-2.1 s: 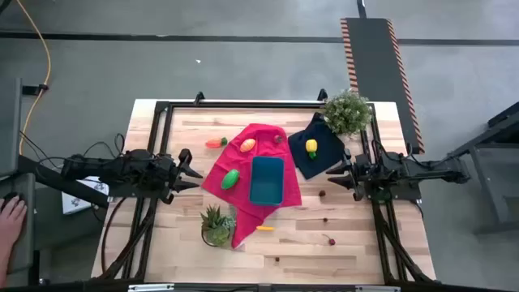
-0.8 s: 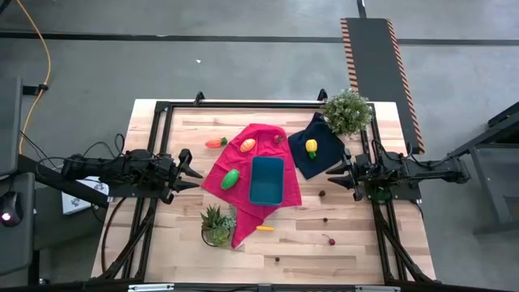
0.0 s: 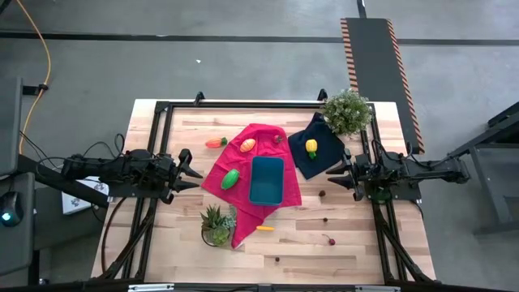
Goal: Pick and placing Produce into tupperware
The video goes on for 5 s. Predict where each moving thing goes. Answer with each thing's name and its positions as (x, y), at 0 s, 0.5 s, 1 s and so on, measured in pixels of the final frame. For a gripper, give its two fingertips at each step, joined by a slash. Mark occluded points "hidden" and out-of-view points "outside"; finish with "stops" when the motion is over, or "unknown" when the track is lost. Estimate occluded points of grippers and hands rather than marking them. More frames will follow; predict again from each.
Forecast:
robot's left gripper: (202, 179)/(199, 186) (202, 179)/(199, 186) (202, 179)/(199, 186) (202, 179)/(199, 186) (202, 179)/(199, 186) (202, 179)/(199, 186) (202, 179)/(199, 186) (202, 179)/(199, 186) (200, 172)/(196, 176) (198, 157)/(194, 157) (198, 152)/(194, 152)
robot's right gripper: (328, 179)/(326, 174) (328, 179)/(326, 174) (328, 179)/(326, 174) (328, 179)/(326, 174) (328, 179)/(326, 174) (328, 179)/(326, 174) (328, 179)/(326, 174) (328, 179)/(326, 174) (329, 175)/(327, 173) (328, 160)/(326, 161) (339, 141)/(336, 142)

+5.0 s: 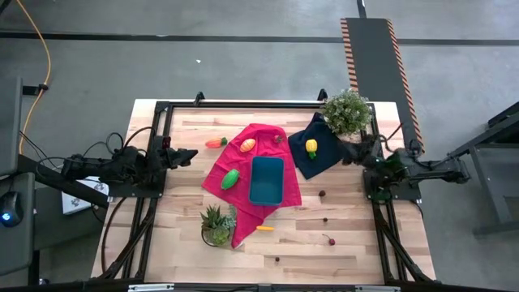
robot's right gripper: (339, 141)/(336, 142) (330, 156)/(331, 154) (325, 177)/(327, 173) (323, 186)/(327, 183) (319, 189)/(323, 186) stops

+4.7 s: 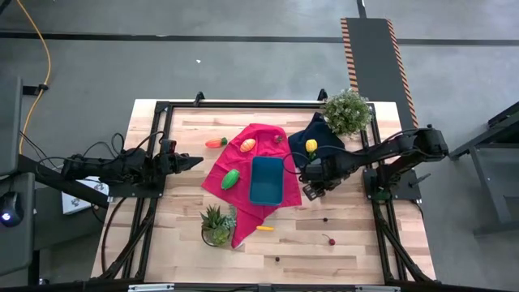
robot's right gripper: (317, 192)/(325, 188) (317, 194)/(325, 190) (316, 195)/(324, 190) (318, 198)/(325, 193) (318, 196)/(324, 193) (319, 196)/(323, 193) (307, 193)/(311, 190) (294, 182)/(298, 178) (278, 175)/(281, 171) (265, 165)/(268, 162) (262, 167)/(265, 163)

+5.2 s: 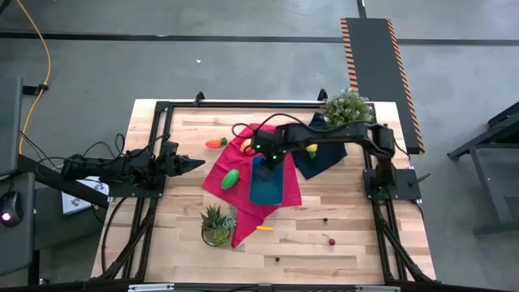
robot's left gripper: (205, 162)/(204, 163) (205, 162)/(204, 163) (205, 163)/(204, 163) (204, 161)/(202, 162) (190, 147)/(187, 149) (203, 152)/(200, 157) (214, 168)/(213, 173) (214, 175)/(213, 180) stops
robot's right gripper: (264, 169)/(267, 165) (264, 174)/(267, 170) (262, 175)/(267, 169) (269, 166)/(274, 158) (292, 156)/(298, 148) (313, 194)/(318, 187) (323, 222)/(328, 218) (325, 238)/(329, 233) (329, 244)/(335, 239) stops

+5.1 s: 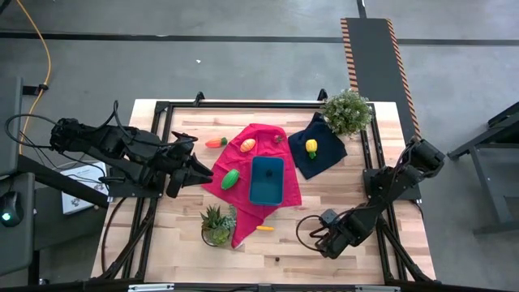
robot's right gripper: (330, 243)/(335, 238) (330, 241)/(335, 237) (328, 242)/(333, 238) (329, 243)/(334, 239) (329, 245)/(335, 241) (329, 245)/(334, 240) (330, 244)/(333, 241) (325, 248)/(328, 245) (306, 238)/(308, 235) (286, 220)/(287, 217) (269, 188)/(271, 186)

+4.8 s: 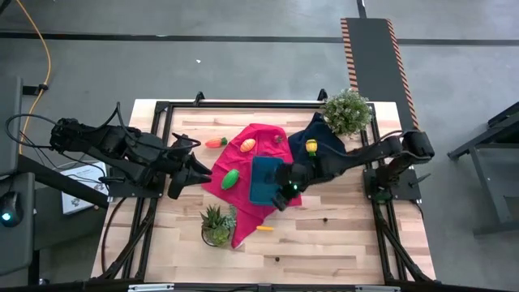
robot's left gripper: (212, 173)/(212, 180) (210, 165)/(211, 172) (209, 165)/(210, 172) (208, 163)/(209, 170) stops
robot's right gripper: (274, 201)/(276, 199) (268, 177)/(270, 176) (270, 173)/(272, 171) (267, 176)/(269, 174) (265, 177)/(270, 173) (283, 156)/(290, 154) (300, 161)/(312, 159) (303, 151)/(316, 150) (305, 145)/(318, 145) (303, 149)/(315, 148) (301, 148)/(311, 147)

